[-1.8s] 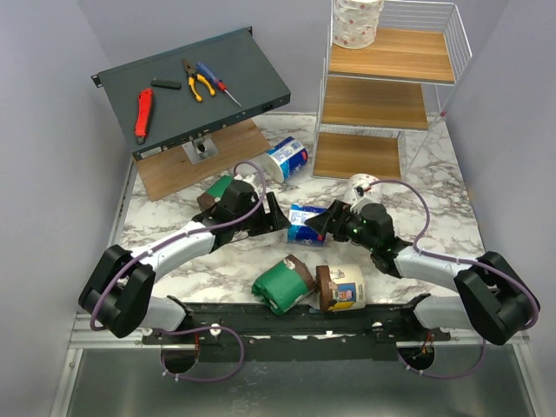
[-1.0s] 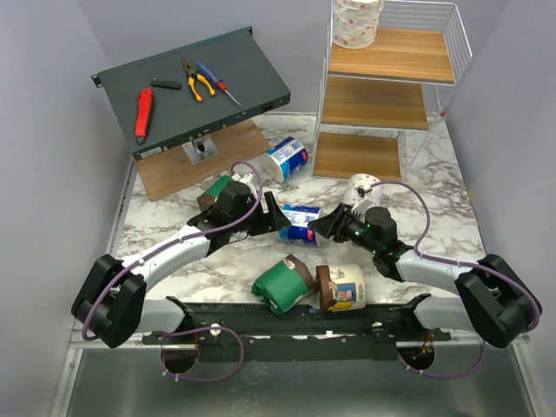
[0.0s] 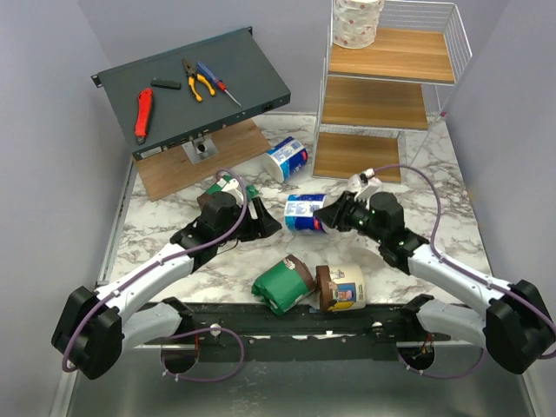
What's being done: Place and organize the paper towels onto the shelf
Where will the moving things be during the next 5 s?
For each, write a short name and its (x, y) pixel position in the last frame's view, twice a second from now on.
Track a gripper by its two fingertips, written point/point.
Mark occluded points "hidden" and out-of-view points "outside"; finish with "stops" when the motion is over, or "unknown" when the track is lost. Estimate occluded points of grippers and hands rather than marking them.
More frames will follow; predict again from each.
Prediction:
blue Tempo paper roll: (306, 213) (322, 206) (313, 215) (312, 217) (311, 217) (311, 216) (311, 216) (311, 217) (328, 175) (353, 137) (349, 127)
robot's left gripper: (262, 228)/(281, 225) (257, 229)/(275, 227) (253, 233)/(272, 231) (251, 235)/(271, 233) (250, 234)/(270, 232) (249, 236)/(269, 234) (250, 236)/(269, 234) (250, 237)/(269, 234) (249, 237)/(269, 235) (249, 237)/(269, 235) (252, 233)/(271, 231)
robot's right gripper: (316, 212)/(321, 212) (327, 204)/(334, 203) (308, 212)/(316, 209) (299, 209)/(322, 203) (305, 205)/(327, 201) (314, 203)/(334, 206) (317, 209)/(331, 212) (319, 211)/(329, 213) (336, 179)/(345, 183) (365, 141)/(372, 150) (362, 129)/(368, 138)

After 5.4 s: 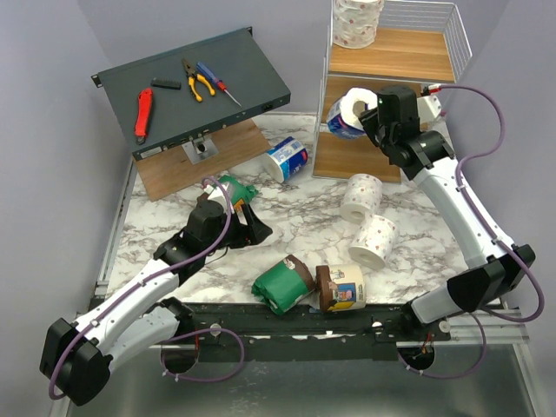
blue Tempo paper roll: (352, 113) (349, 108) (348, 105) (347, 103) (347, 103) (346, 103) stops
robot's left gripper: (252, 232)/(271, 230) (251, 234)/(270, 231) (251, 235)/(270, 232) (251, 235)/(270, 232) (251, 236)/(270, 233) (251, 236)/(270, 233) (251, 236)/(270, 233) (252, 235)/(271, 232) (273, 181)/(292, 181) (307, 139)/(329, 152) (323, 120)/(344, 130)
robot's right gripper: (366, 115)/(372, 124) (364, 109)/(369, 118) (363, 106)/(368, 115) (361, 104)/(367, 113) (360, 102)/(366, 113) (357, 96)/(366, 112) (354, 96)/(366, 115) stops

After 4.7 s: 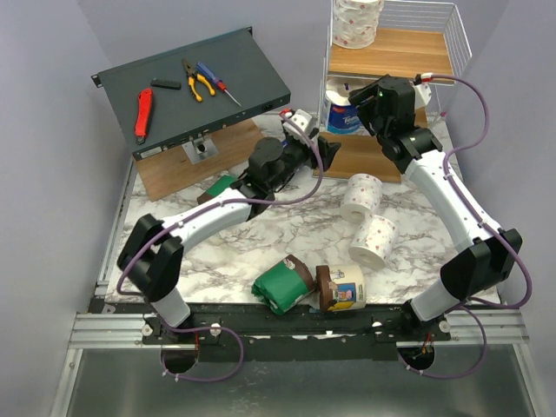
blue Tempo paper roll: (345, 108) (345, 108) (347, 106) (347, 104) (347, 103) (347, 103) (347, 103) (347, 102) (347, 98) (346, 93) (344, 89)
robot's left gripper: (316, 129)/(337, 141) (327, 112)/(349, 120) (324, 112)/(346, 118) (318, 117)/(342, 123) (296, 131)/(324, 137) (255, 174)/(280, 182) (231, 216)/(252, 223) (229, 224)/(250, 229) (230, 226)/(251, 230) stops
robot's right gripper: (352, 94)/(364, 112) (352, 96)/(364, 114) (355, 95)/(367, 115) (367, 104)/(382, 123) (362, 129)/(386, 140) (349, 127)/(377, 126) (341, 128)/(369, 124) (341, 117)/(369, 116) (339, 111)/(367, 111) (334, 105)/(361, 106) (331, 102)/(358, 102)

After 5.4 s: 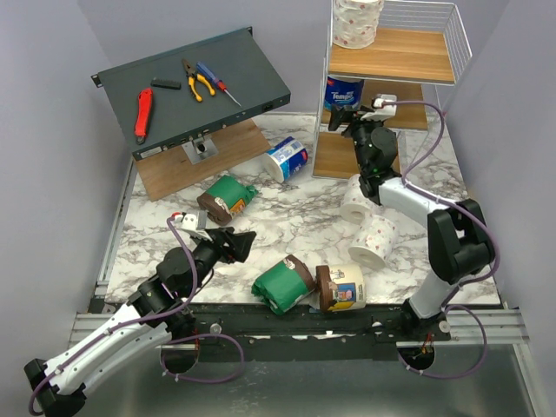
robot's left gripper: (233, 228)/(254, 232) (233, 230)/(254, 233) (240, 220)/(266, 219) (253, 209)/(276, 203) (266, 179)/(286, 171) (263, 161)/(285, 156) (263, 161)/(286, 161) (259, 162)/(283, 162) (247, 189)/(269, 191) (254, 175)/(279, 174) (271, 154)/(294, 155)
robot's right gripper: (333, 105)/(361, 106) (349, 115)/(370, 119) (342, 171)/(364, 185) (356, 187)/(376, 206) (348, 195)/(368, 211) (349, 195)/(370, 211) stops

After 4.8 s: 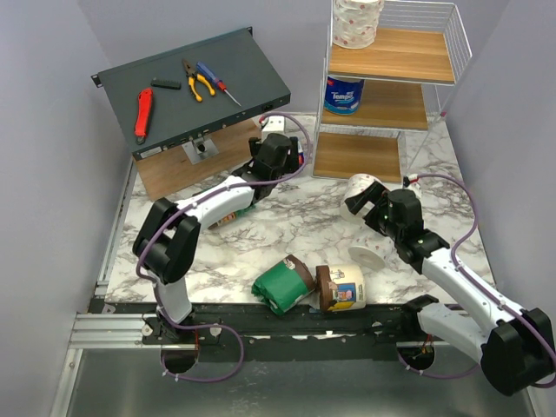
robot's left gripper: (266, 157)/(291, 157) (273, 143)/(297, 144) (277, 152)/(301, 150) (277, 163)/(299, 159) (260, 209)/(283, 206) (251, 210)/(274, 206) (238, 222)/(260, 216) (228, 230)/(249, 224) (226, 232)/(247, 227) stops
robot's right gripper: (348, 200)/(369, 215) (348, 200)/(369, 215) (348, 201)/(368, 216) (348, 201)/(368, 216) (344, 199)/(364, 213) (328, 175)/(343, 186) (295, 176)/(311, 184) (279, 155)/(297, 163) (278, 156)/(300, 166) (278, 154)/(302, 164) (270, 166)/(294, 172)

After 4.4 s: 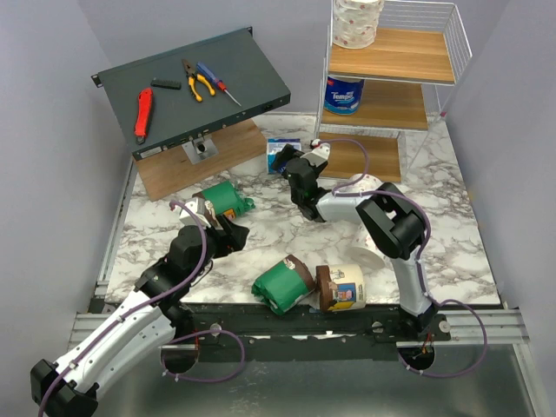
robot's right gripper: (278, 154)/(302, 164) (271, 164)/(295, 171) (269, 165)/(292, 170) (279, 154)/(302, 162) (271, 155)/(294, 163) (261, 160)/(283, 167) (272, 158)/(293, 168) (270, 160)/(290, 170) (266, 158)/(284, 167) (270, 154)/(283, 161) (281, 164)/(286, 167)

